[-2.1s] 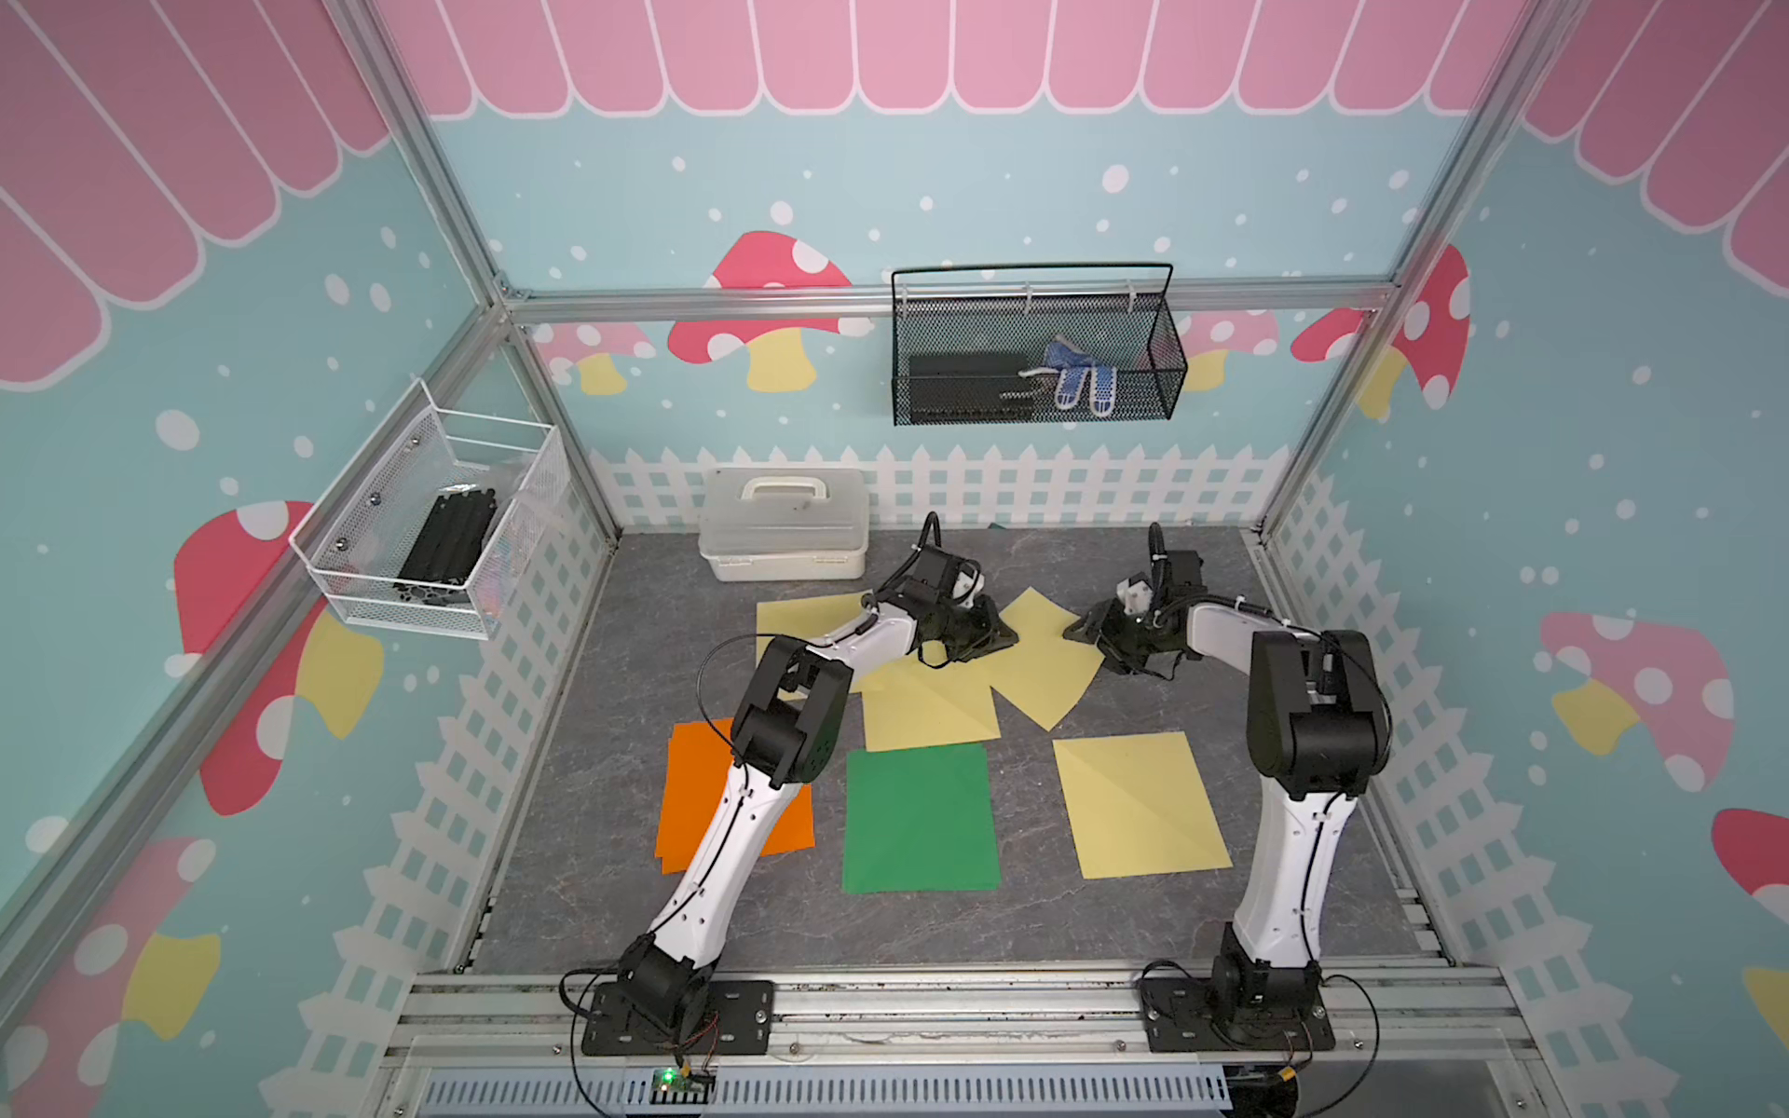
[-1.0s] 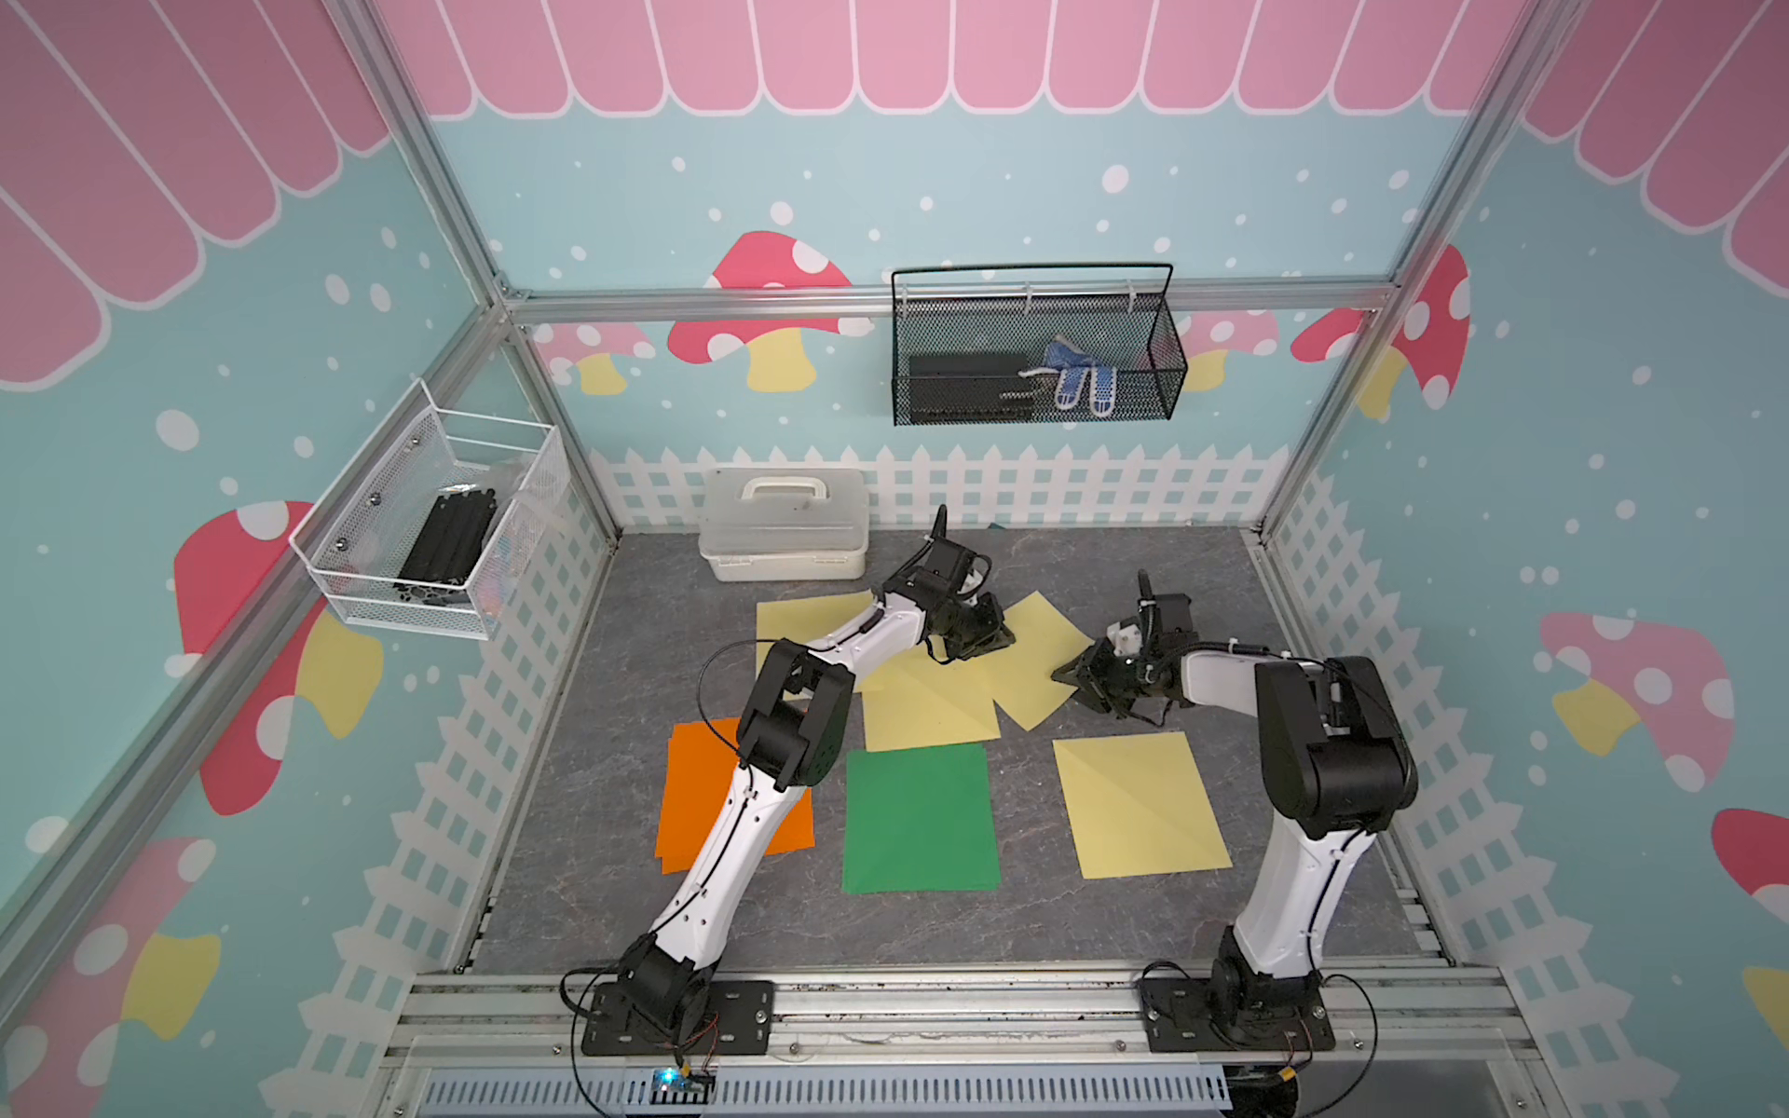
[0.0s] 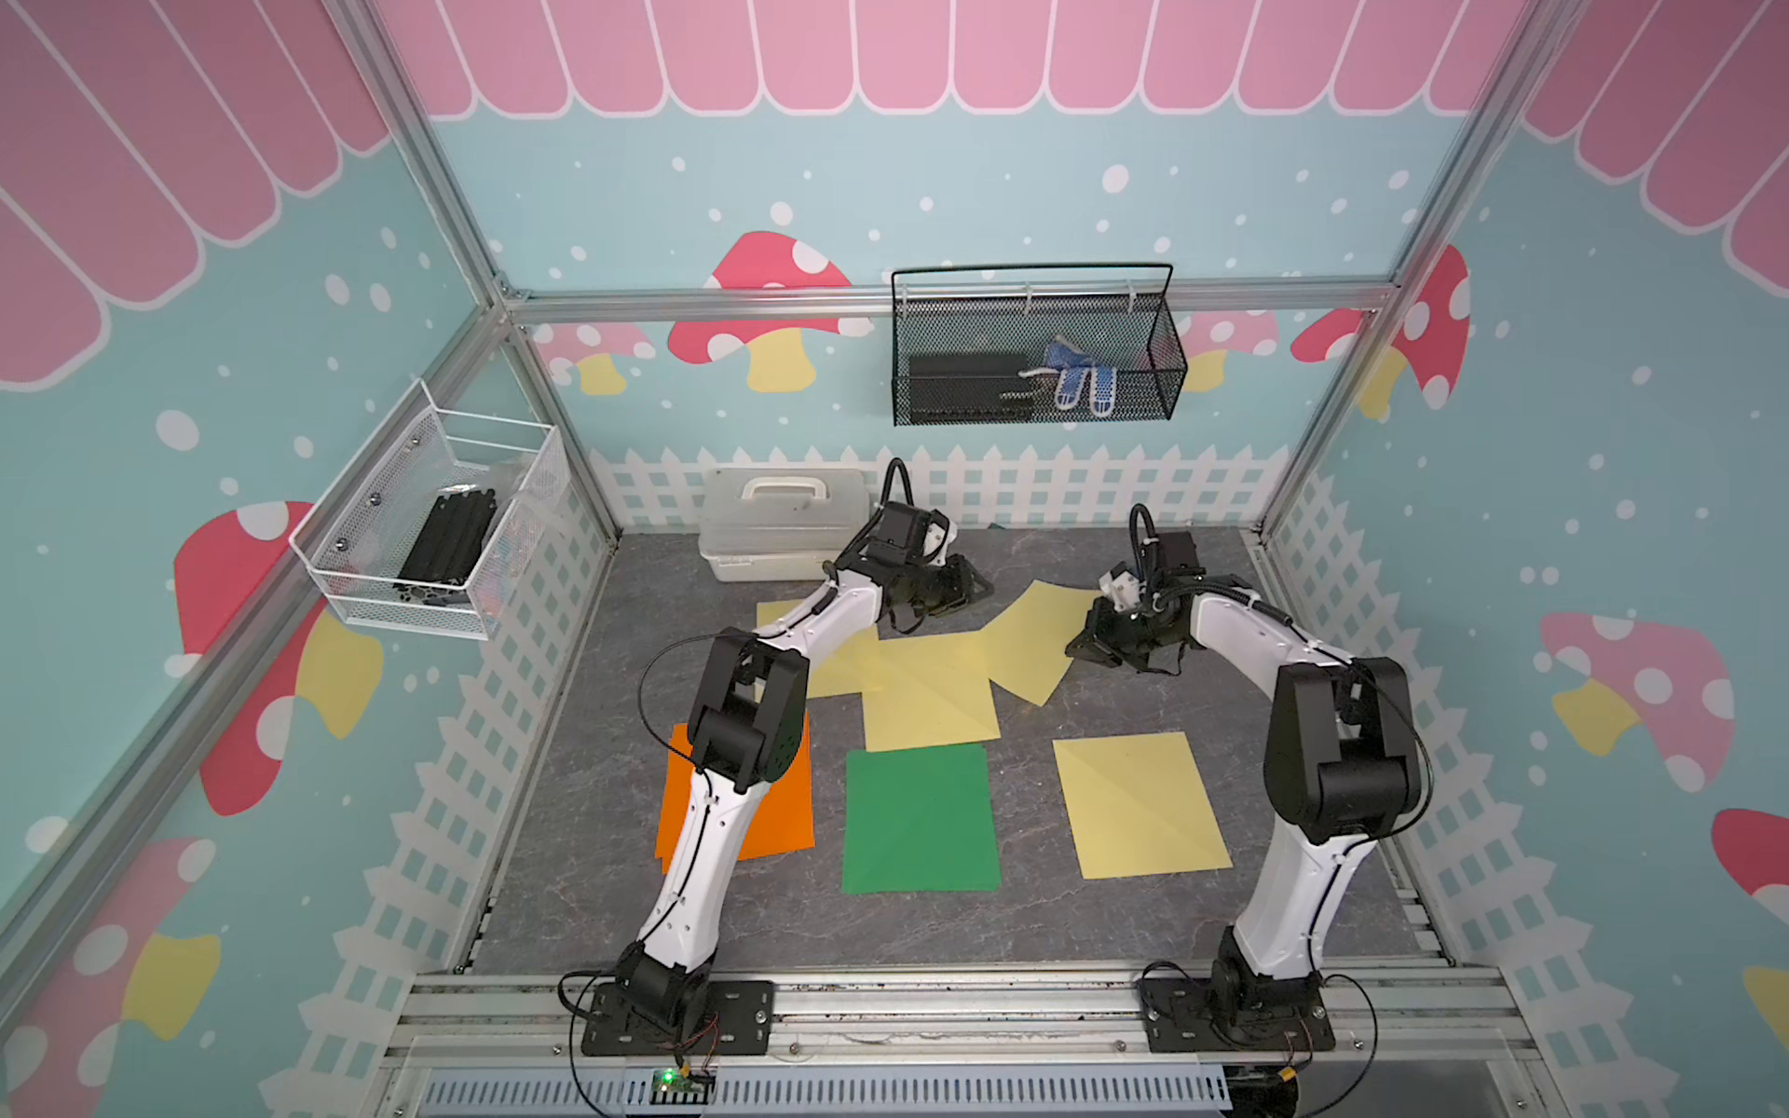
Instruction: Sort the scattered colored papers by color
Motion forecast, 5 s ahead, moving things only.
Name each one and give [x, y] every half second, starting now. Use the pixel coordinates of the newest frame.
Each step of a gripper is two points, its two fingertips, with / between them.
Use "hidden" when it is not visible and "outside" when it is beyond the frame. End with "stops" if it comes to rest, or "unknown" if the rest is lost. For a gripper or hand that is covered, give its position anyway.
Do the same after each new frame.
yellow paper sheet: [1037, 640] [1072, 653] [1093, 662] [1057, 590] [1027, 551] [1004, 586] [1022, 602] [1048, 593] [1056, 582] [1051, 573] [1054, 612]
robot's left gripper: [979, 598]/[993, 592] [972, 612]/[986, 605] [986, 571]/[990, 561] [1002, 559]/[1000, 551] [1006, 560]/[1003, 551] [1002, 554]/[999, 546] [1005, 582]/[1002, 570] [1005, 569]/[1001, 557] [1004, 573]/[1000, 561] [1005, 561]/[1001, 549] [1003, 554]/[998, 542]
robot's right gripper: [1068, 651]/[1069, 651] [1105, 666]/[1105, 666] [1094, 667]/[1095, 668] [1073, 575]/[1074, 575] [1056, 524]/[1056, 524] [1050, 631]/[1050, 632] [1065, 624]/[1065, 624] [1092, 612]/[1093, 612] [1097, 598]/[1098, 598] [1091, 585]/[1092, 586] [1094, 602]/[1094, 602]

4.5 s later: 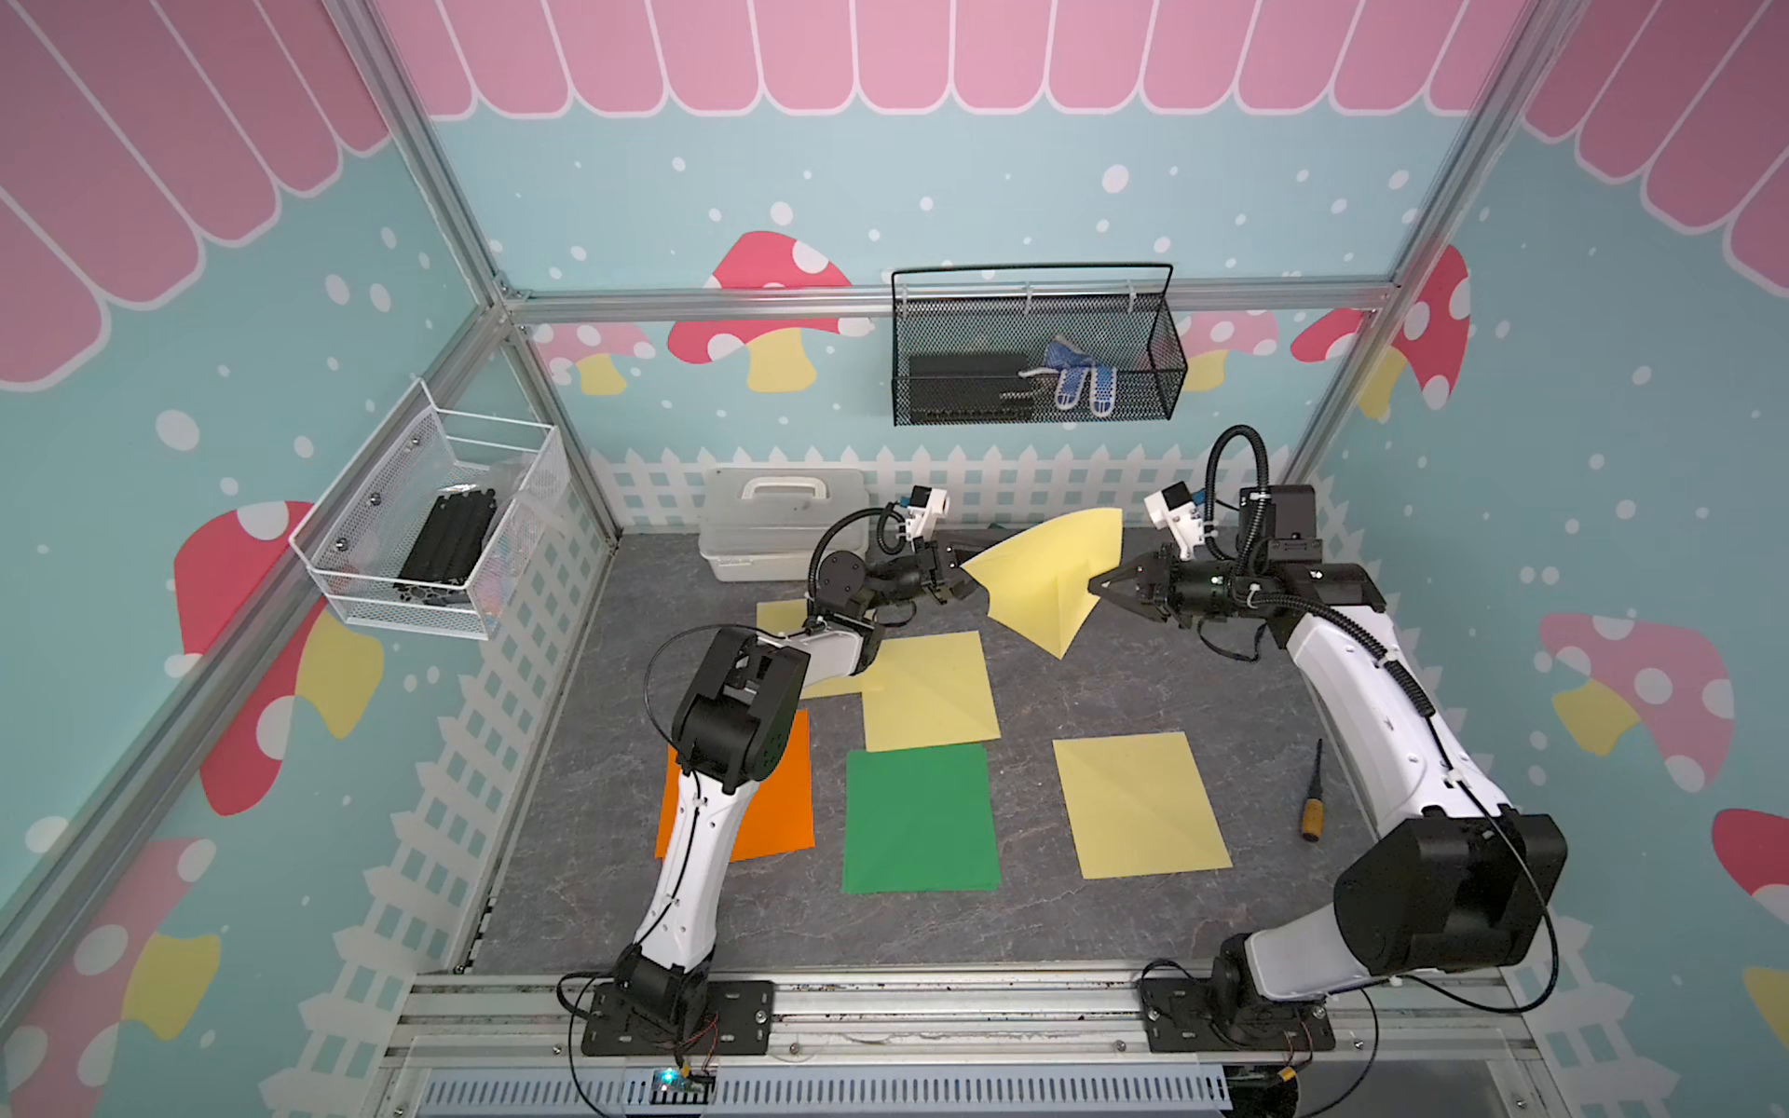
yellow paper sheet: [1051, 573] [1054, 615] [1063, 659] [1084, 680] [1077, 618] [1066, 548] [1058, 525] [1055, 523] [1060, 540] [1069, 560] [1075, 575]
robot's right gripper: [1091, 585]/[1092, 585] [1094, 608]/[1095, 608] [1100, 685]/[1101, 686] [1098, 694]/[1098, 695] [1094, 615]/[1095, 615] [1081, 536]/[1081, 536] [1074, 514]/[1074, 514] [1069, 533]/[1069, 533] [1090, 572]/[1090, 572] [1109, 593]/[1109, 594] [1121, 604]/[1122, 604]

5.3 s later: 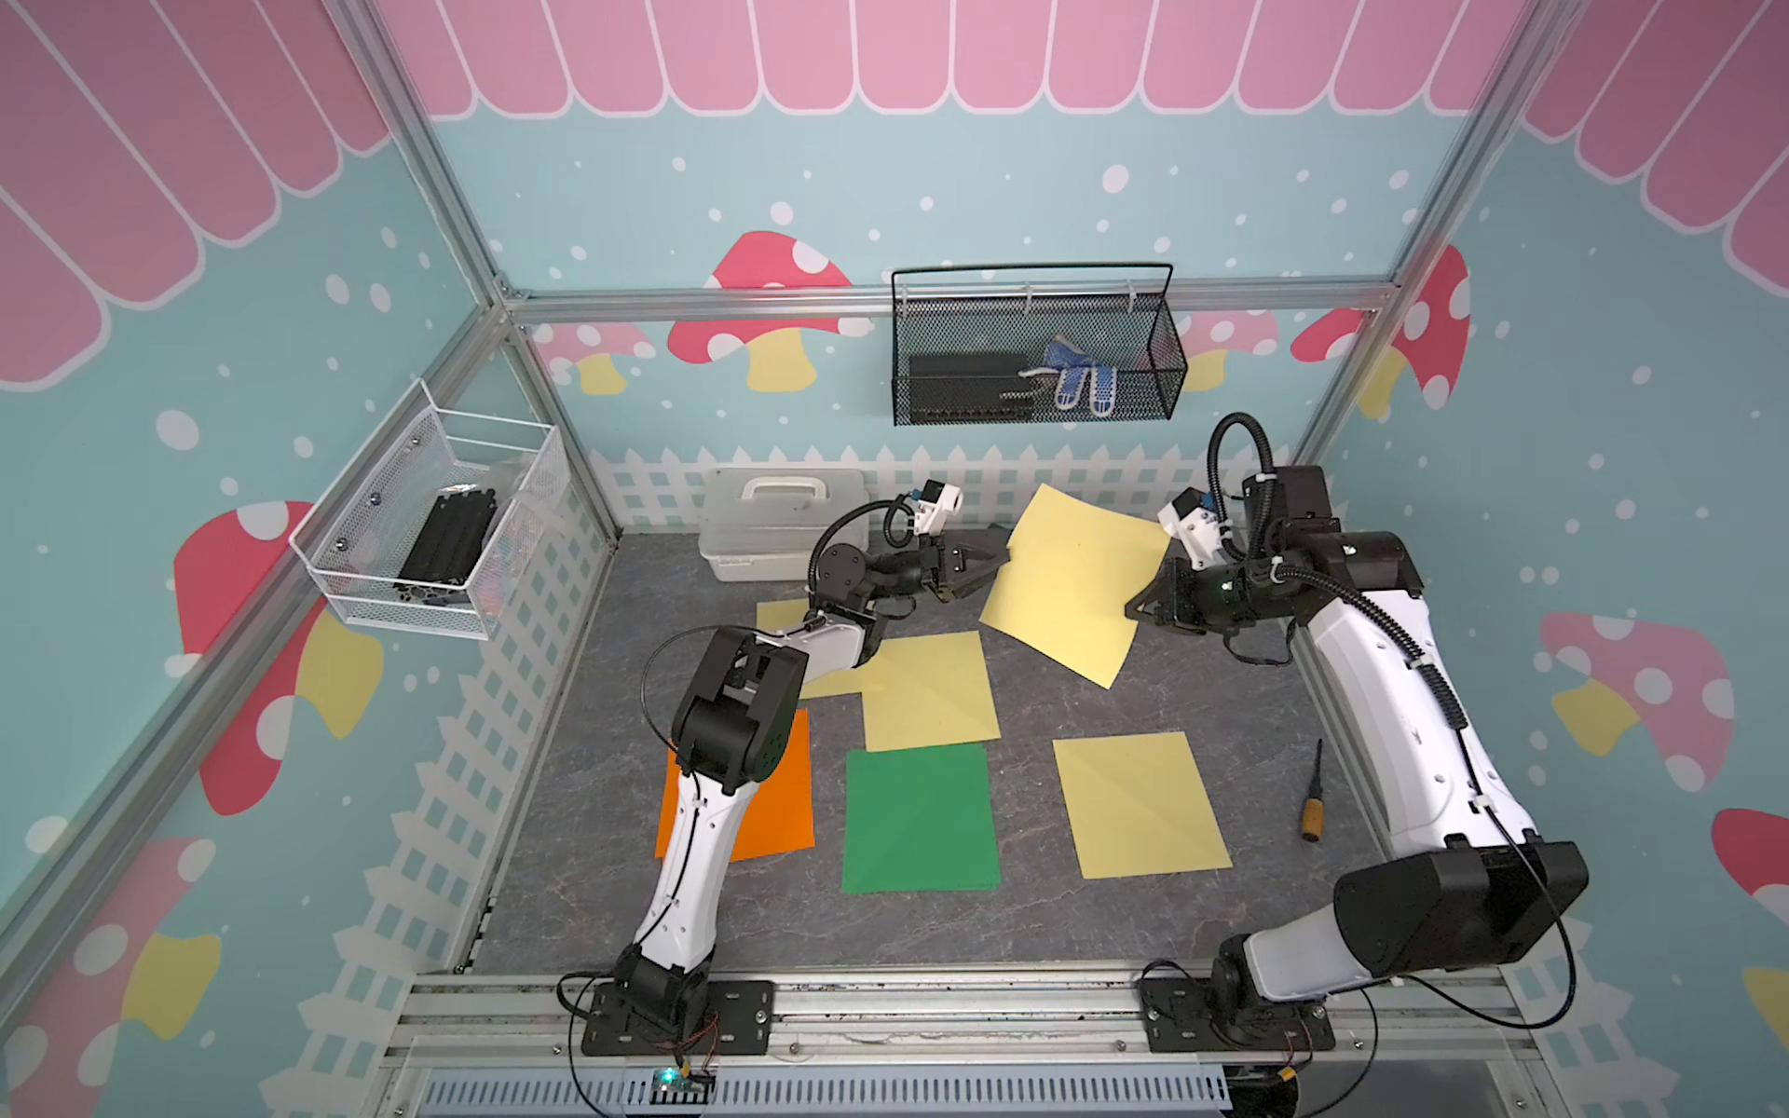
yellow paper sheet: [1076, 584] [1076, 590] [1082, 595] [1082, 584] [1080, 586] [1080, 590] [1085, 608] [1108, 643] [1157, 697] [1154, 750] [1165, 778]
robot's left gripper: [1011, 564]/[1008, 557] [1012, 568]/[1009, 562] [1035, 586]/[1032, 580] [1030, 591]/[1027, 584] [1031, 587]/[1029, 583] [1035, 589]/[1034, 588] [1030, 599]/[1029, 598] [1063, 633]/[1063, 633] [1118, 709]/[1118, 709] [1113, 737]/[1114, 737] [1109, 771]/[1109, 770]
robot's right gripper: [1128, 610]/[1129, 610] [1134, 617]/[1135, 617] [1116, 616]/[1117, 616] [1116, 609]/[1117, 610] [1098, 603]/[1099, 603] [1095, 597]/[1096, 597] [1110, 626]/[1112, 627] [1132, 679]/[1154, 683] [1206, 685]/[1273, 699] [1246, 687]/[1321, 708] [1216, 697]/[1286, 715]

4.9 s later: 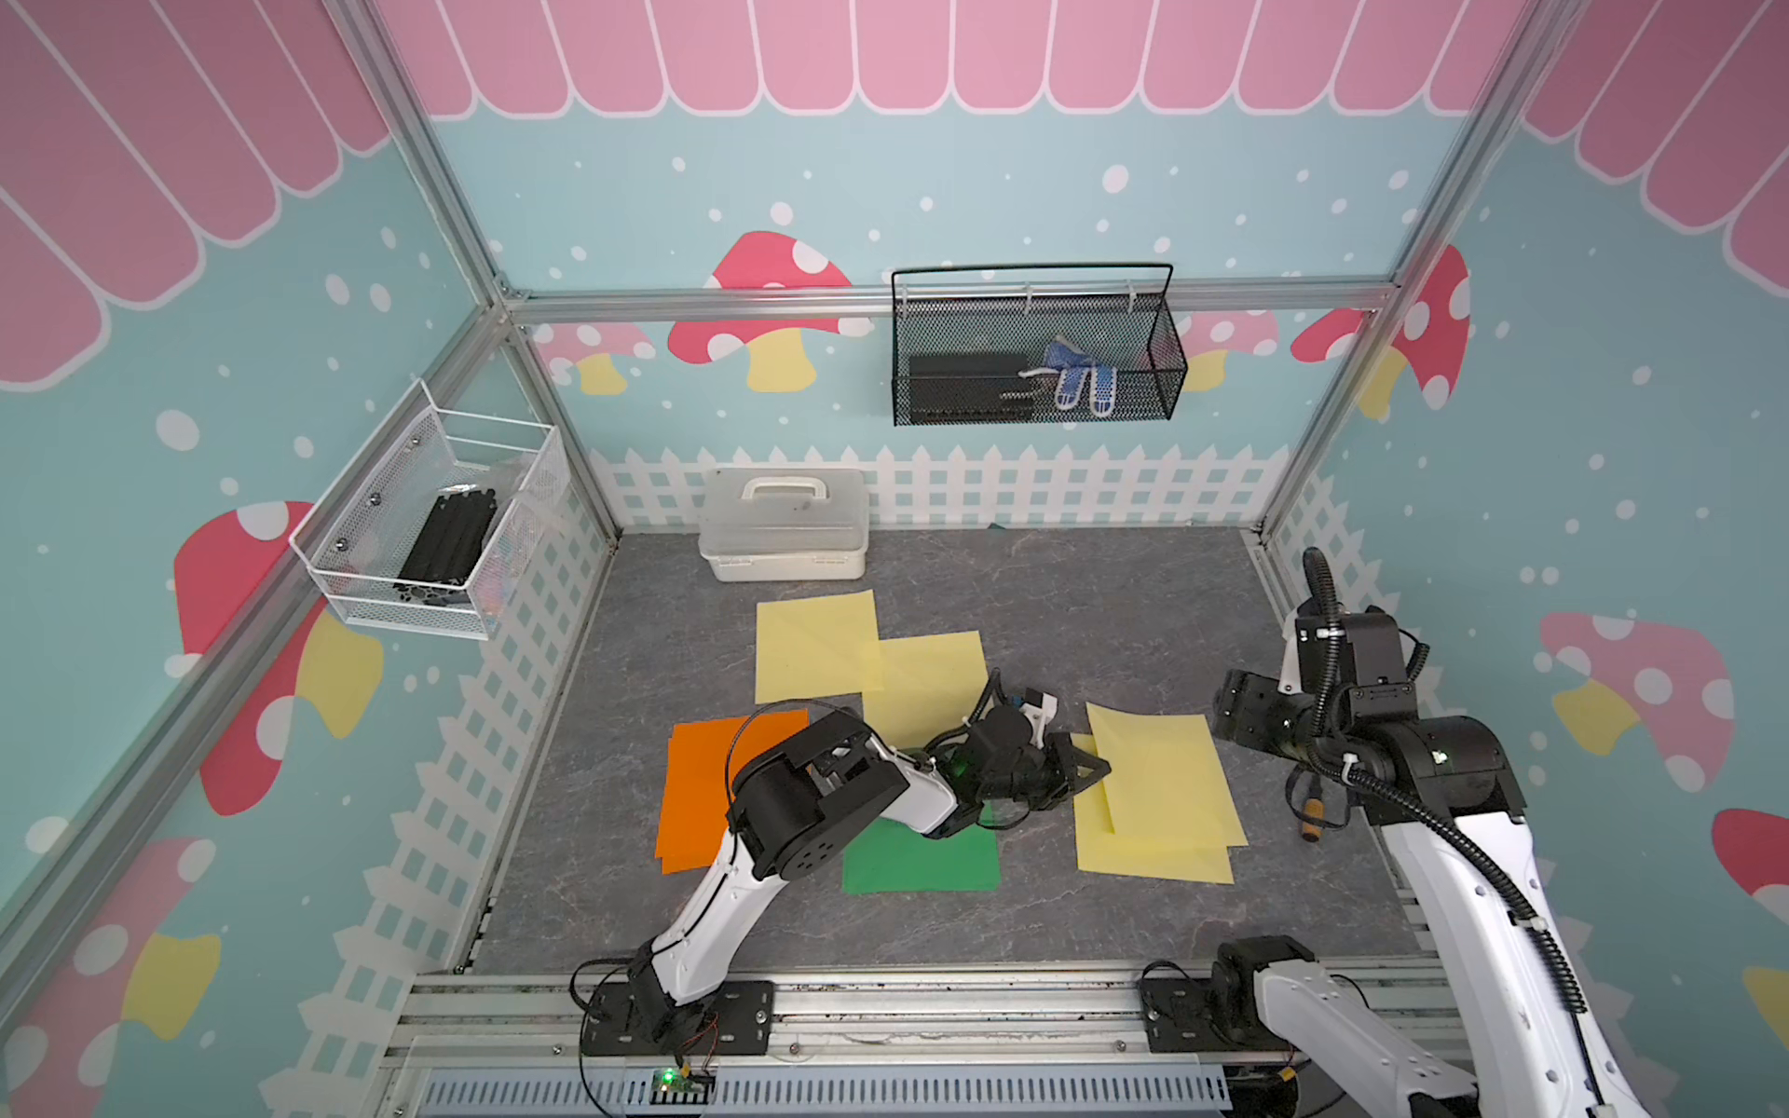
yellow paper sheet: [1163, 777] [1174, 780] [1173, 790] [1171, 799] [1165, 809] [1163, 820] stops
robot's left gripper: [1109, 770]/[1110, 770] [1129, 759]/[1130, 758] [1134, 759]/[1135, 759] [1122, 784]/[1123, 783] [1102, 800]/[1103, 800] [1093, 802]/[1094, 802] [1095, 806]/[1096, 805] [1095, 808]/[1102, 804] [1093, 803]/[1120, 791] [1072, 797]/[1102, 787] [1065, 780]/[1096, 774]
robot's right gripper: [1219, 698]/[1289, 716] [1211, 700]/[1280, 718] [1208, 697]/[1278, 714] [1206, 696]/[1274, 712] [1204, 699]/[1272, 715] [1203, 698]/[1272, 713] [1201, 697]/[1270, 712] [1200, 697]/[1269, 713] [1184, 717]/[1246, 732] [1205, 776]/[1232, 790] [1242, 831]/[1248, 836]

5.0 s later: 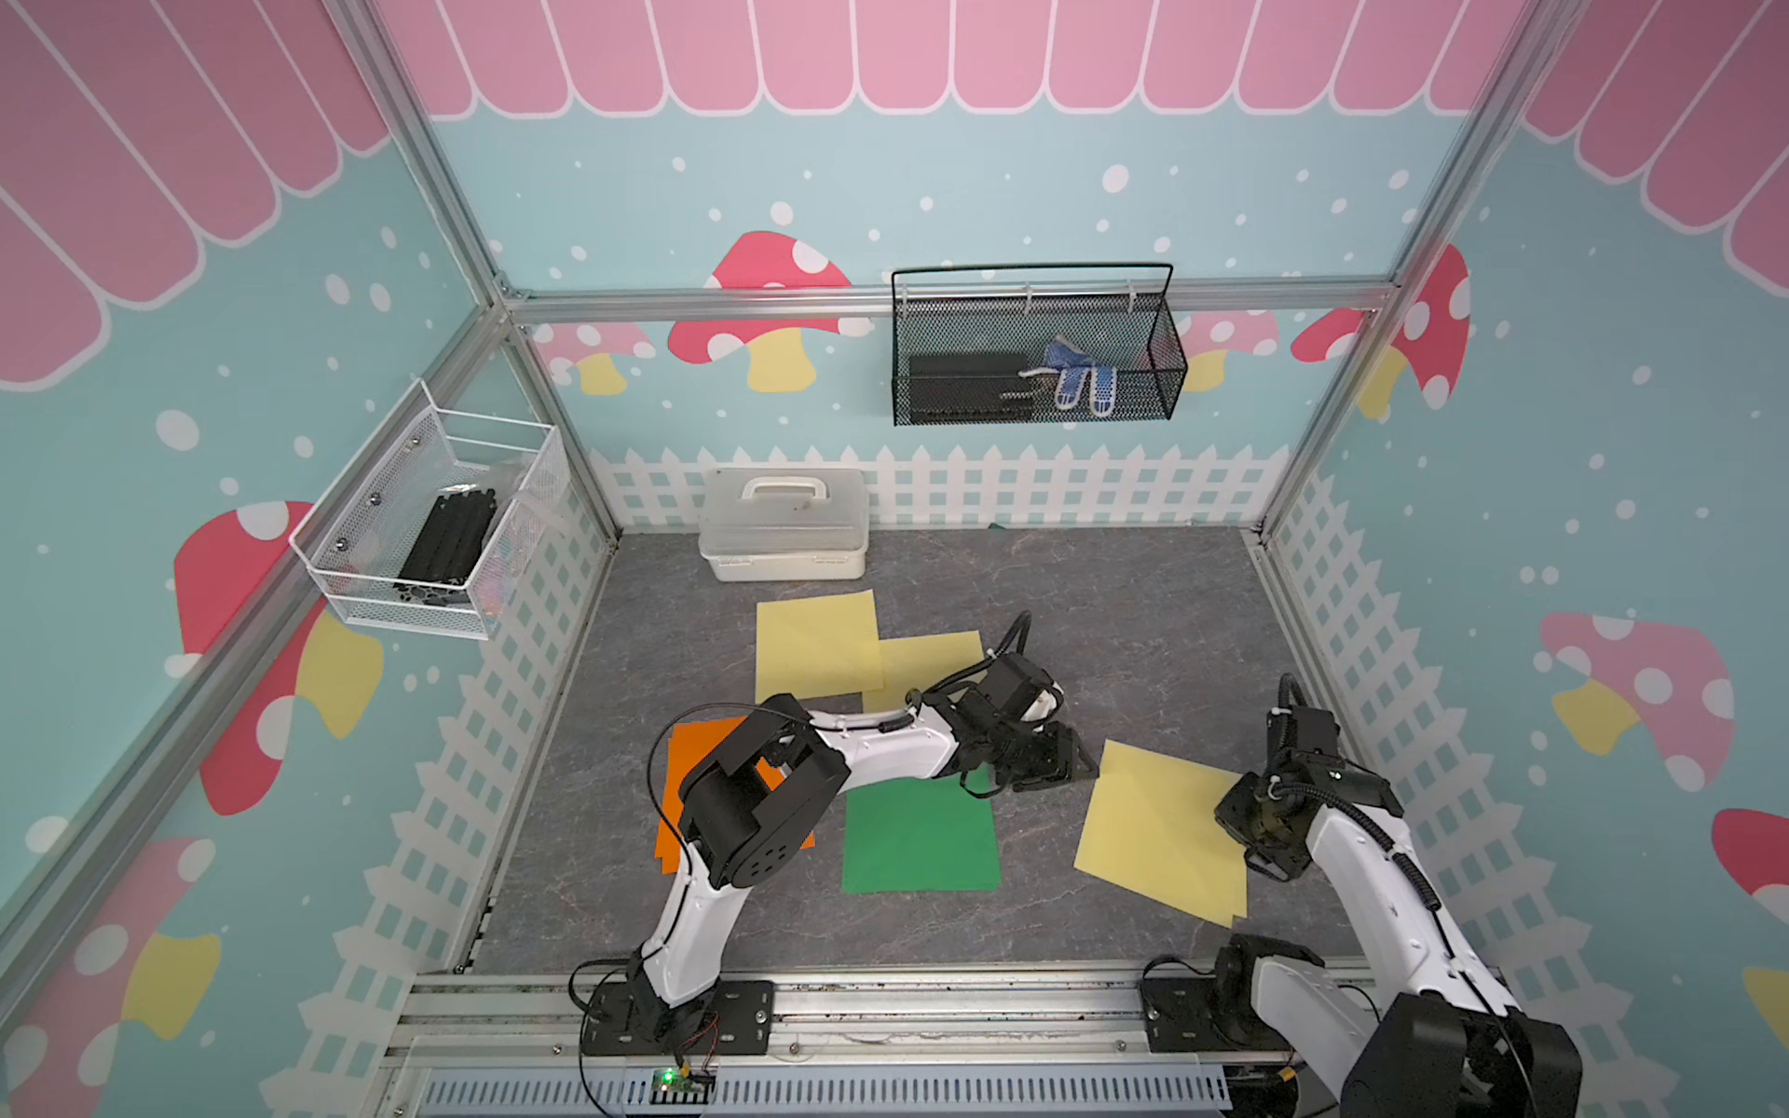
yellow paper sheet: [1163, 830] [1163, 830] [1156, 816] [1146, 792] [1146, 771] stops
yellow paper sheet: [1166, 827] [1166, 827] [1159, 815] [1149, 792] [1149, 771] stops
robot's left gripper: [1065, 780]/[1096, 774] [1043, 768]/[1074, 762] [1040, 756]/[1070, 749] [1033, 748]/[1063, 740] [1003, 713]/[1031, 704] [918, 668]/[947, 656] [901, 664]/[928, 651] [815, 649]/[839, 629] [775, 649]/[798, 627] [750, 663]/[771, 639] [746, 670]/[766, 645]
robot's right gripper: [1242, 831]/[1248, 836] [1241, 853]/[1242, 854] [1229, 844]/[1230, 845] [1210, 801]/[1210, 802] [1202, 767]/[1217, 778] [1118, 643]/[1153, 661] [1026, 642]/[1054, 662] [931, 631]/[943, 634] [874, 658]/[891, 659] [867, 654]/[886, 656] [853, 662]/[867, 663]

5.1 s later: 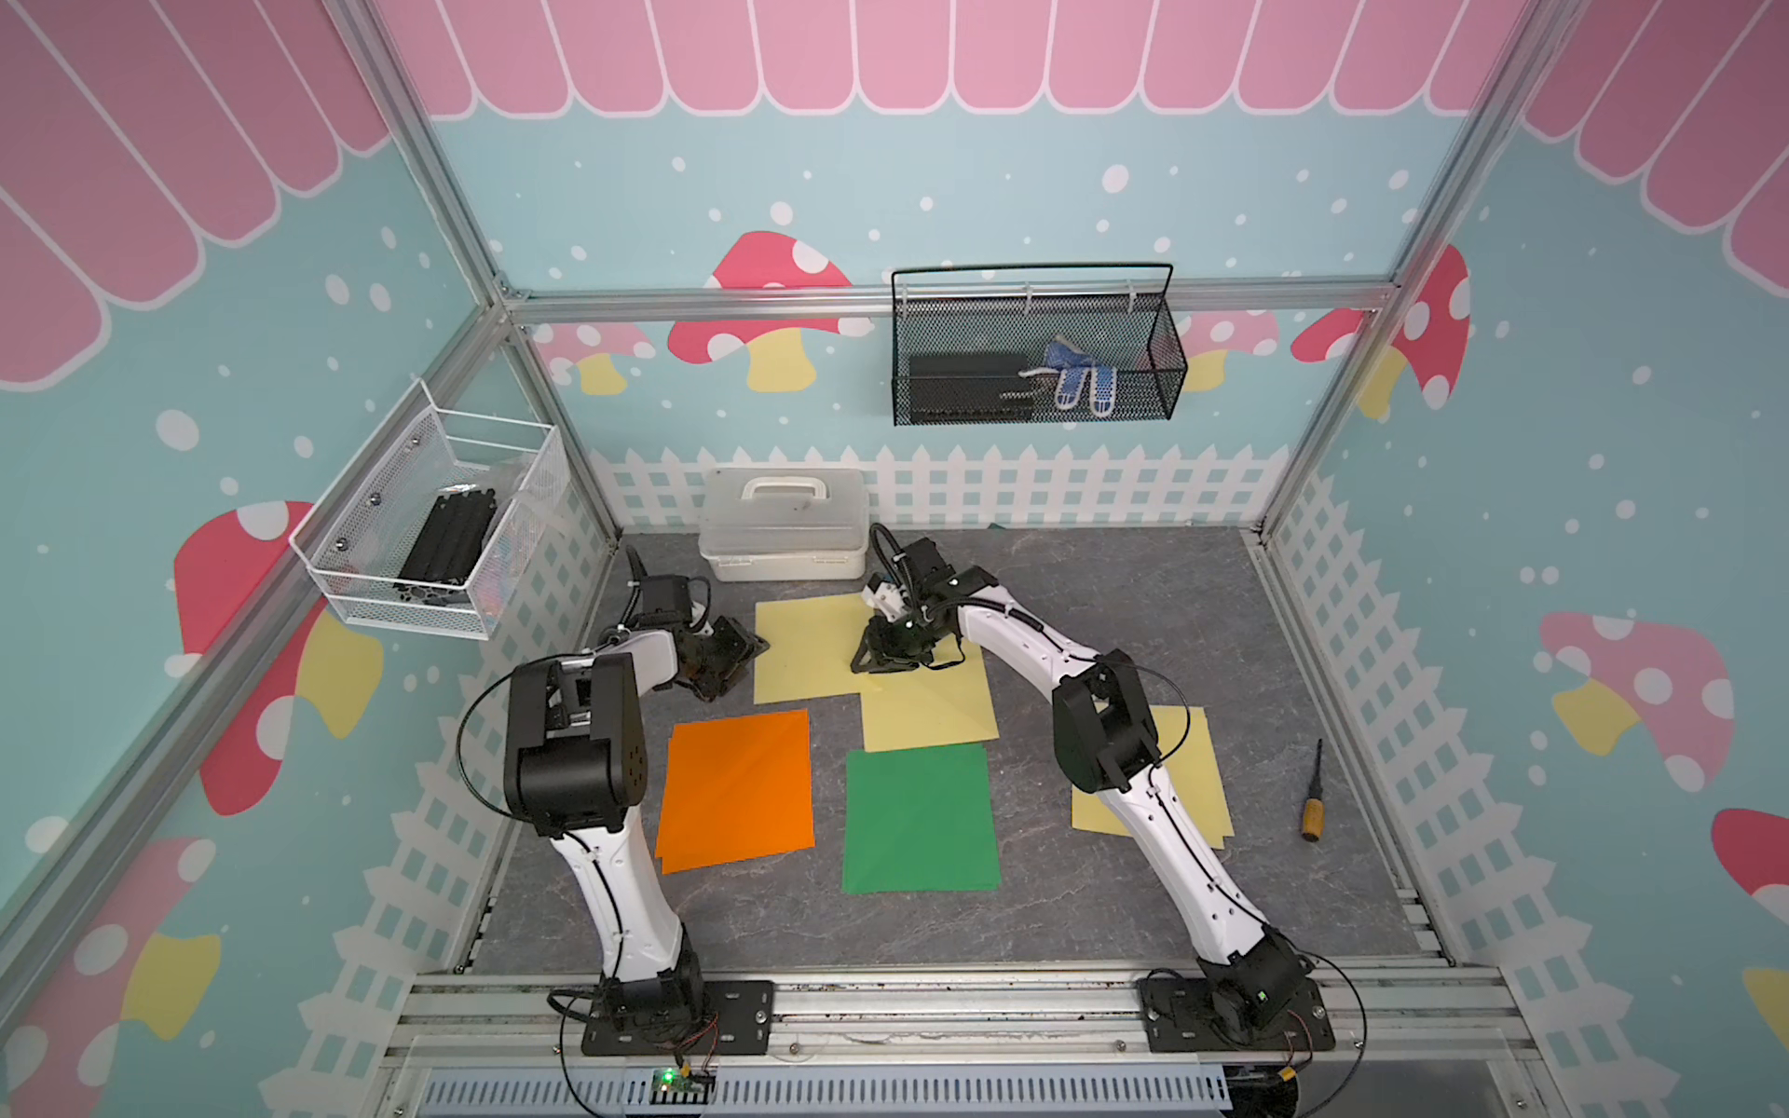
yellow paper sheet: [816, 646] [819, 640] [827, 629] stops
robot's left gripper: [747, 670]/[767, 645] [764, 664]/[786, 644] [783, 662]/[803, 641] [795, 653]/[811, 632] [817, 637]/[828, 615] [821, 624]/[829, 600] [805, 602]/[822, 577] [803, 623]/[822, 598] [816, 643]/[836, 617] [814, 664]/[830, 634] [810, 631]/[816, 607]

